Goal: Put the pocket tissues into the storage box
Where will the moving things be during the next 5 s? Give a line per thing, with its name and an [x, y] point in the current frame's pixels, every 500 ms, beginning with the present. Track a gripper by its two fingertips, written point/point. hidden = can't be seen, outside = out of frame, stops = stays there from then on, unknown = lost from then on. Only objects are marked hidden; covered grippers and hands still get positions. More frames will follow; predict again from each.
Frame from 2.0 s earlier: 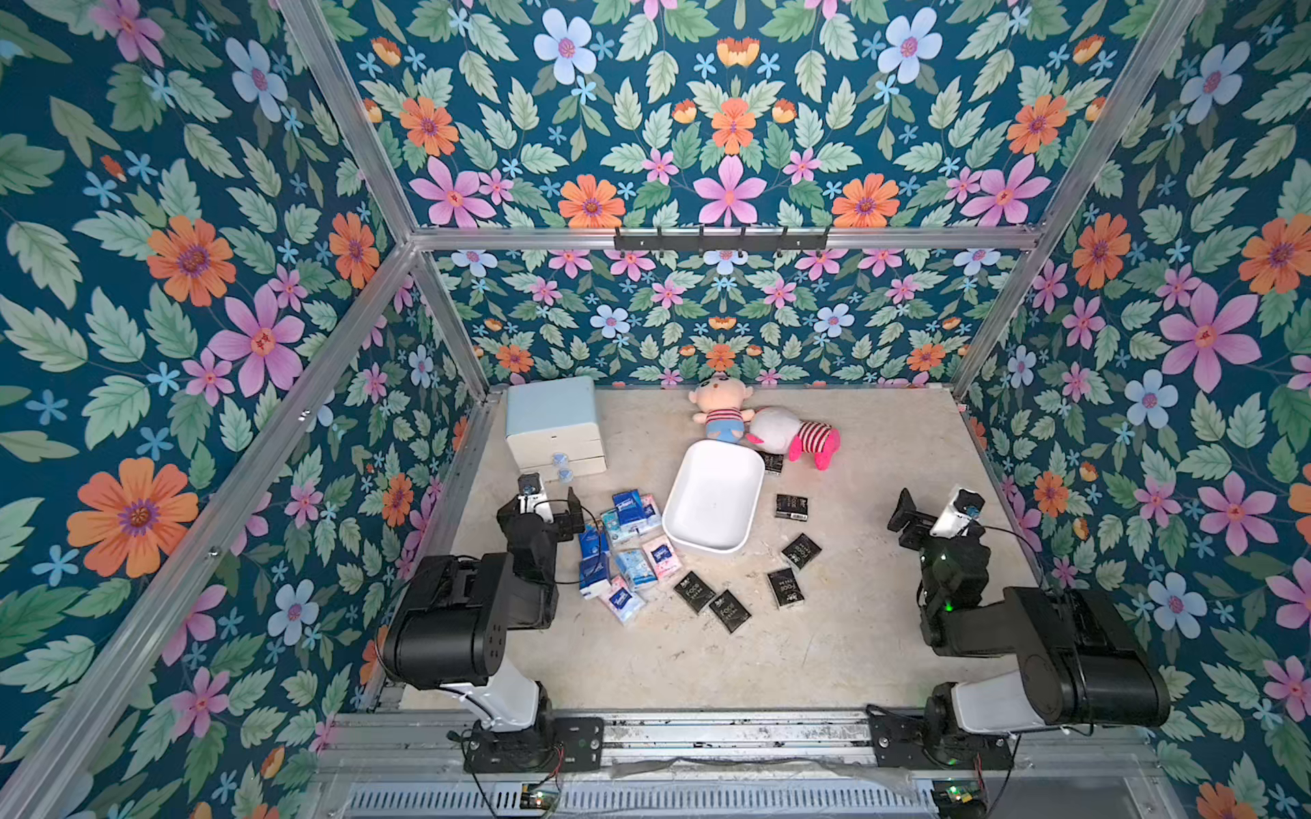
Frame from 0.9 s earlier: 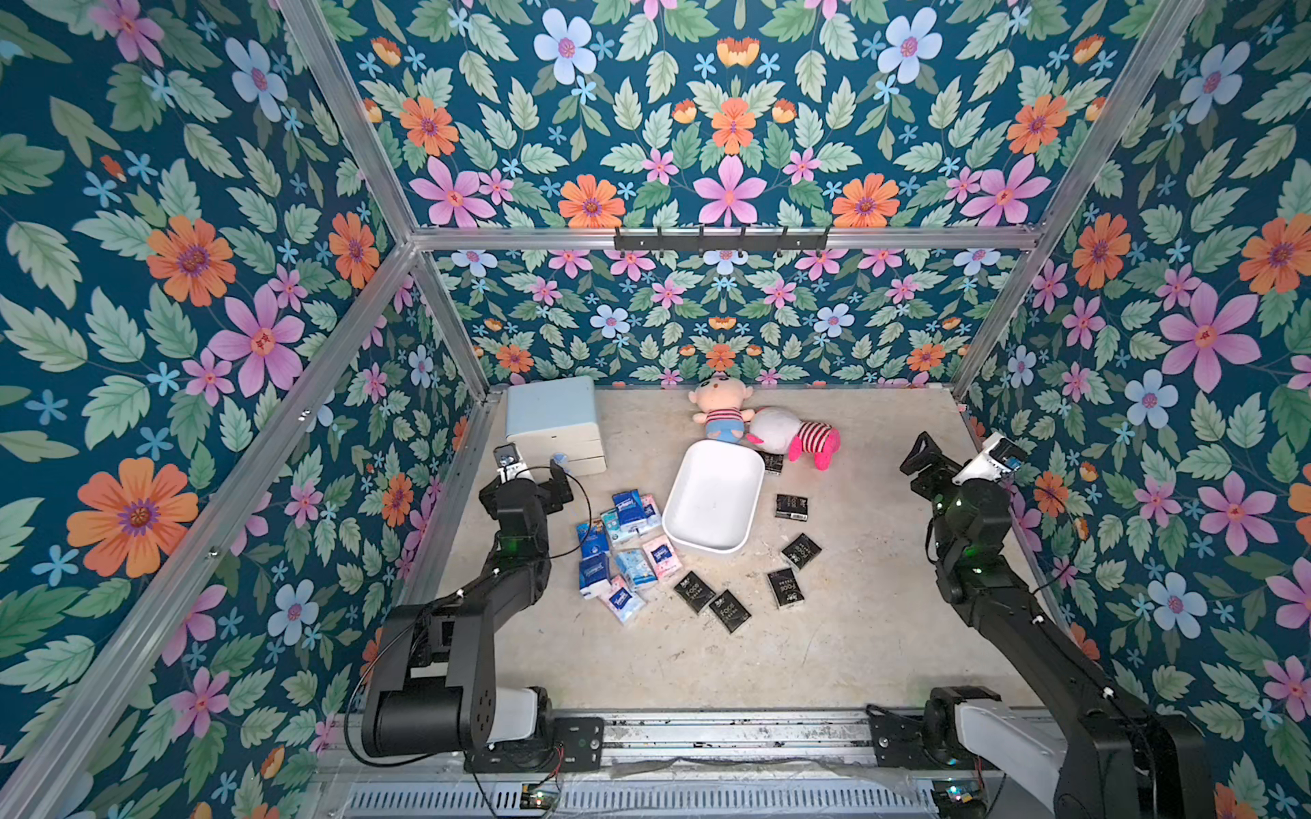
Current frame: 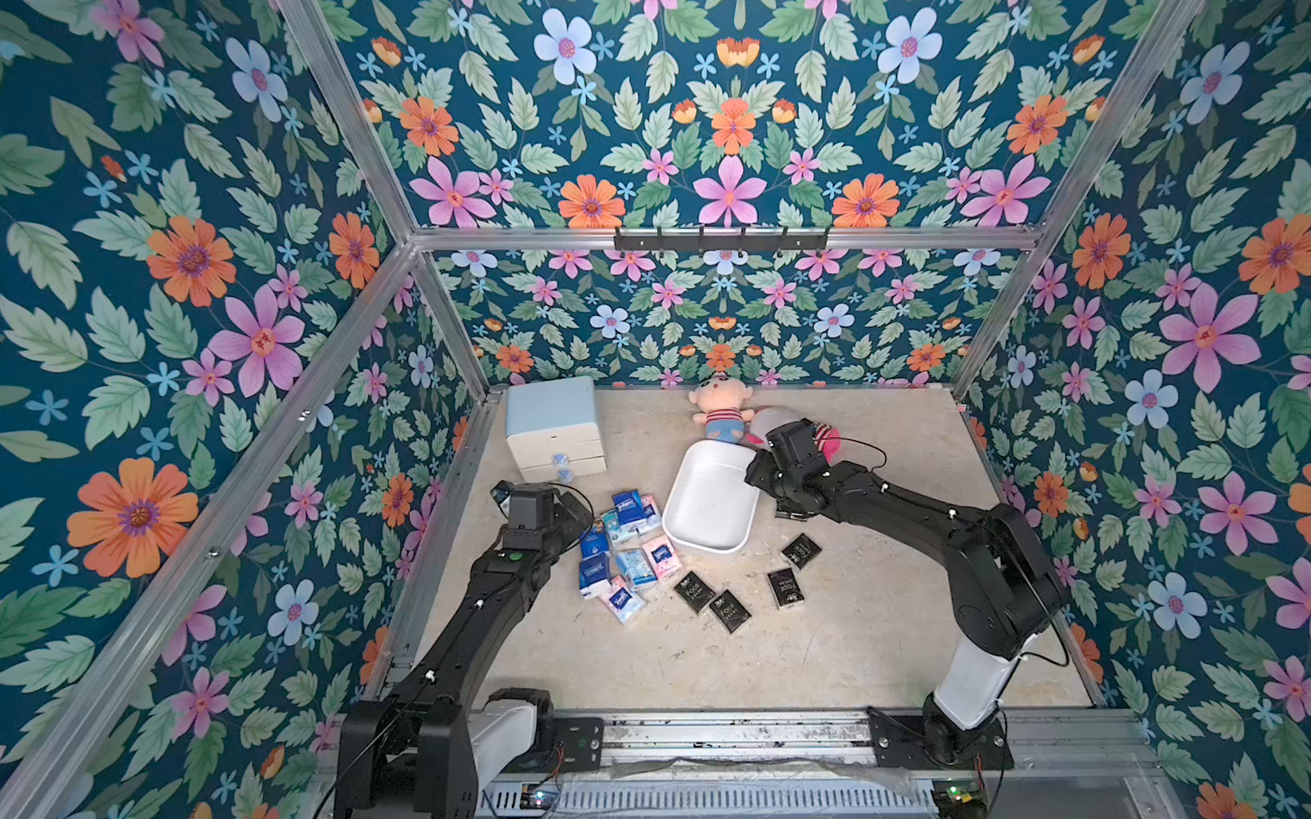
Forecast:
white storage box: [713, 495] [713, 495] [740, 517] stops
left gripper: [549, 504]/[584, 518] [560, 515]/[593, 531] [563, 514]/[596, 530] [565, 512]/[598, 528] [555, 524]/[583, 542] [538, 528]/[568, 547] [535, 528]/[567, 545] [537, 524]/[567, 541] [548, 521]/[580, 536] [562, 515]/[595, 526] [570, 515]/[602, 524]
right gripper: [746, 479]/[758, 459] [746, 489]/[756, 472] [767, 505]/[771, 486] [749, 492]/[747, 470] [673, 498]/[670, 472] [627, 505]/[623, 481] [619, 521]/[615, 496] [622, 518]/[618, 496] [658, 501]/[654, 476] [716, 502]/[711, 477] [721, 505]/[716, 480]

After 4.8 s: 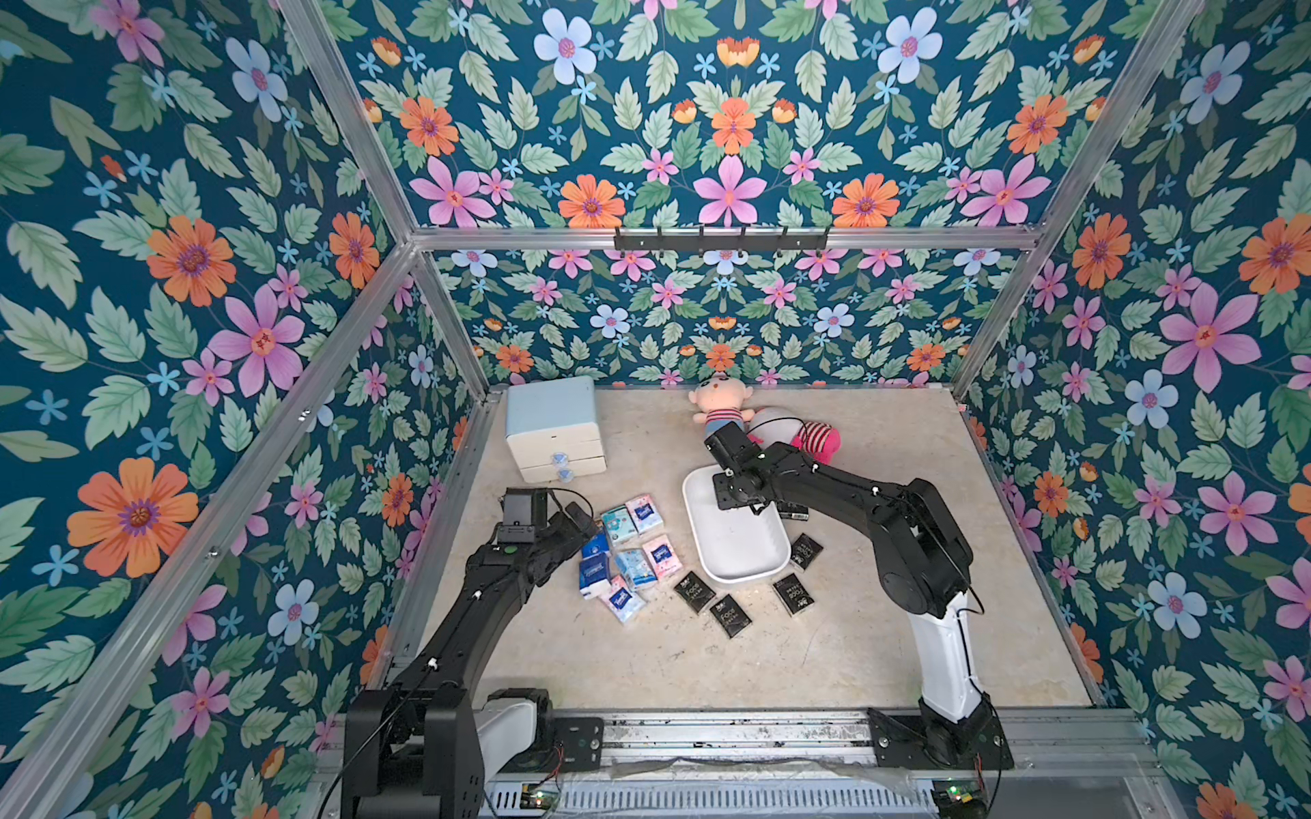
left gripper: [563, 514]/[596, 524] [584, 517]/[615, 524] [603, 521]/[637, 516] [608, 525]/[641, 517] [610, 525]/[642, 517] [611, 523]/[645, 515] [613, 525]/[648, 517] [615, 530]/[647, 523] [613, 525]/[644, 519] [647, 506]/[678, 498] [685, 508]/[716, 500]
right gripper: [721, 506]/[717, 481] [721, 504]/[715, 478] [724, 486]/[721, 459] [738, 480]/[740, 453] [750, 481]/[753, 455] [756, 484]/[760, 457] [755, 486]/[759, 460] [753, 487]/[757, 461] [752, 489]/[756, 462] [758, 493]/[759, 463] [770, 498]/[763, 463]

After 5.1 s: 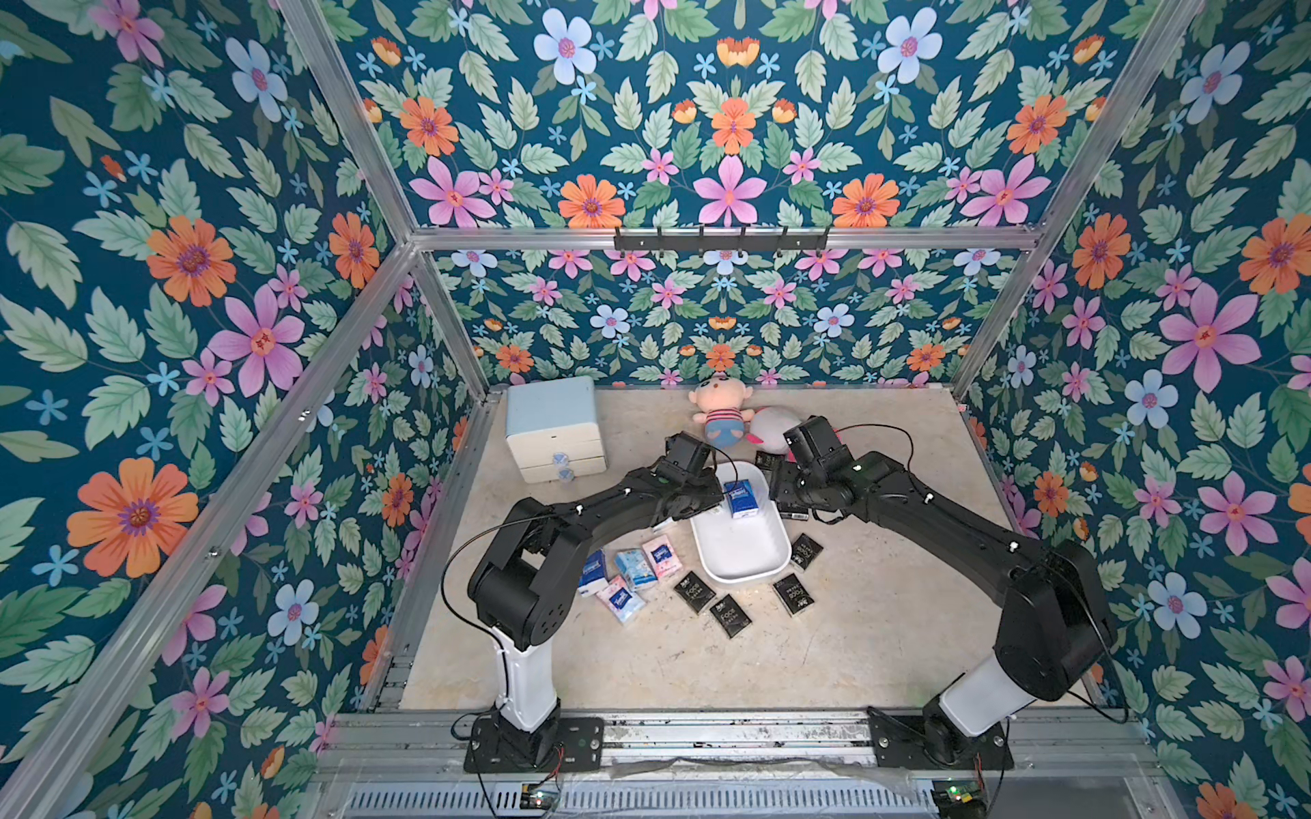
left gripper: [692, 510]/[723, 502] [699, 505]/[728, 496] [690, 491]/[722, 479] [641, 485]/[674, 475] [620, 503]/[651, 494] [598, 521]/[629, 514] [596, 521]/[628, 515] [619, 515]/[650, 506] [640, 515]/[671, 506] stops
right gripper: [772, 500]/[764, 463] [771, 500]/[765, 462] [751, 492]/[753, 461] [713, 488]/[720, 463] [695, 490]/[704, 467] [678, 493]/[687, 470] [680, 493]/[692, 471] [697, 480]/[708, 458] [739, 492]/[745, 460] [759, 508]/[763, 472] [750, 508]/[755, 475]

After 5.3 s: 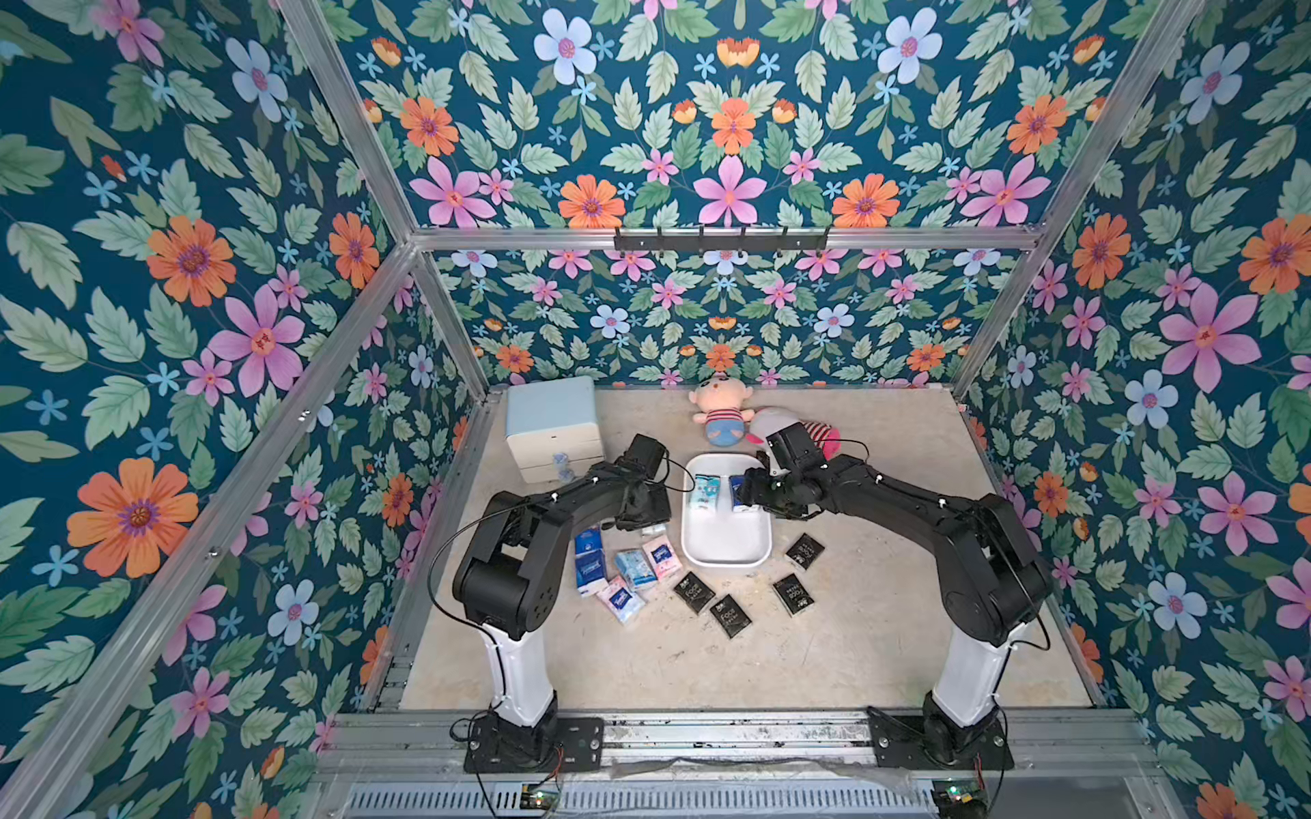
dark blue tissue pack: [744, 493] [737, 491] [737, 491] [737, 491] [737, 491] [735, 491] [734, 491] [725, 491] stops
pale pink tissue pack: [651, 516] hidden hidden [696, 491] stops
left gripper: [637, 522]/[668, 516] [651, 512]/[682, 507] [676, 498]/[707, 493] [685, 490]/[717, 487] [680, 480]/[714, 477] [644, 475]/[678, 468] [574, 521]/[606, 512] [568, 537]/[601, 527] stops
right gripper: [742, 504]/[748, 473] [746, 498]/[750, 467] [760, 491]/[760, 461] [762, 495]/[762, 462] [756, 492]/[756, 461] [734, 487]/[736, 461] [719, 489]/[721, 462] [717, 484]/[720, 457] [718, 481]/[723, 454] [726, 488]/[730, 461] [732, 495]/[738, 468]

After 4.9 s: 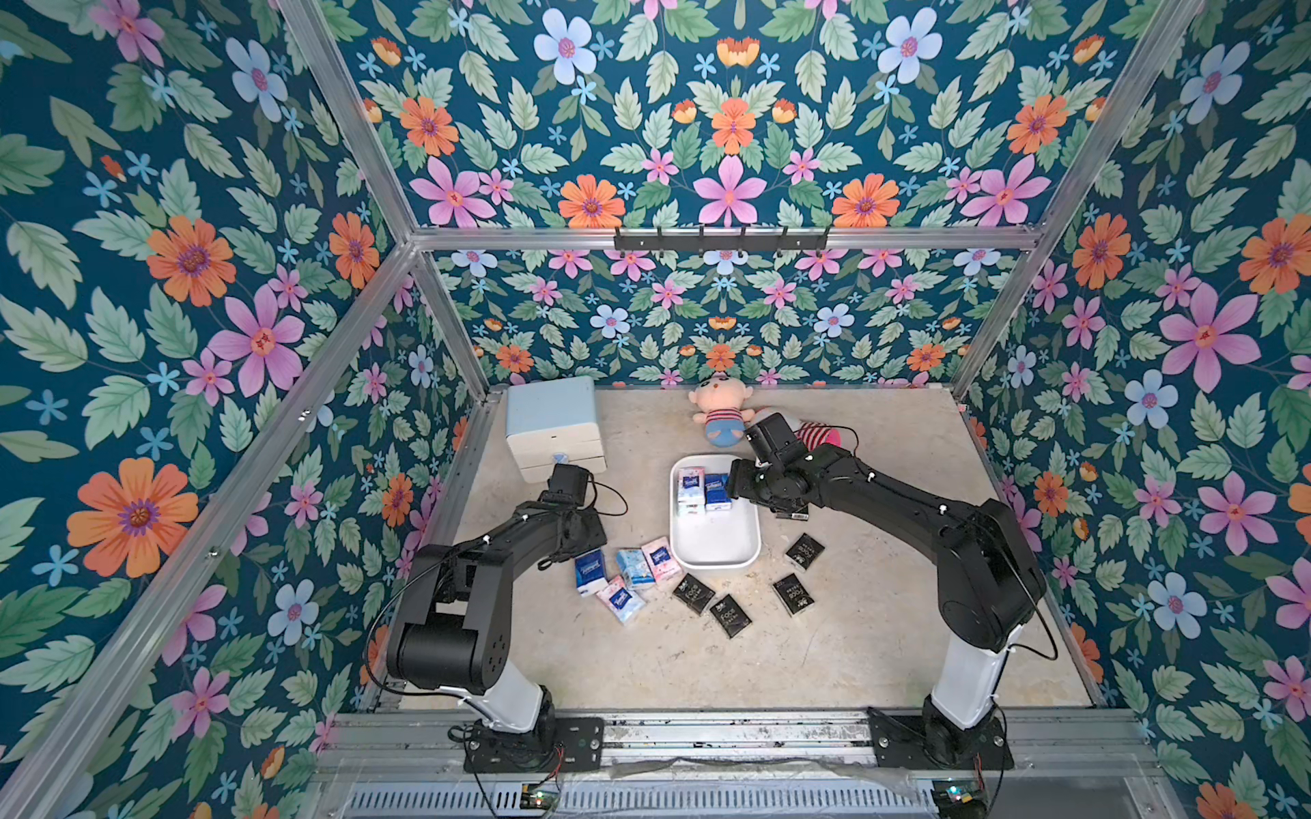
left gripper: [574, 549]/[604, 541] [593, 518]/[624, 510] [664, 497]/[695, 490] [711, 491]/[742, 485] [710, 487]/[742, 481] [708, 481]/[742, 475] [686, 491]/[718, 484] [625, 558]/[654, 548] [586, 579]/[617, 568] [591, 571]/[621, 562] [603, 550]/[632, 543]
right gripper: [731, 493]/[735, 467] [746, 490]/[750, 462] [776, 484]/[783, 459] [795, 484]/[807, 463] [796, 483]/[811, 463] [793, 480]/[808, 459] [785, 487]/[800, 467] [767, 505]/[784, 484] stops

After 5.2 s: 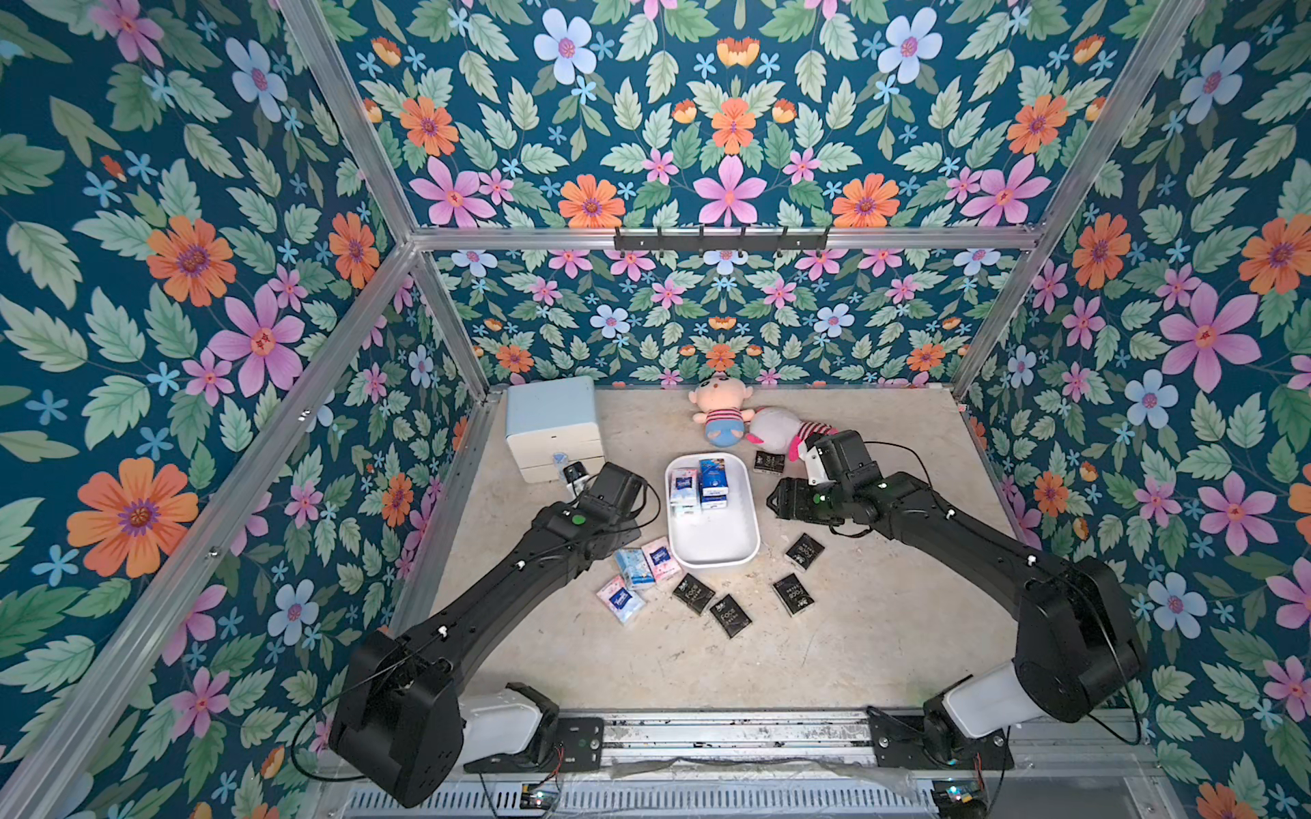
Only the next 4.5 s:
left gripper: [608, 541]/[637, 534] [648, 543]/[677, 536] [687, 546]/[717, 538] [702, 538]/[734, 529] [698, 524]/[733, 514] [634, 530]/[668, 520] [593, 542]/[626, 537] [583, 556]/[617, 552] [590, 569]/[624, 561] [598, 579]/[631, 567]
right gripper: [766, 504]/[783, 483] [772, 503]/[787, 482] [778, 502]/[791, 480] [782, 499]/[795, 477] [780, 497]/[795, 474] [726, 519]/[739, 497] [705, 529]/[715, 505] [696, 525]/[706, 502] [698, 513]/[710, 490] [701, 502]/[715, 479]

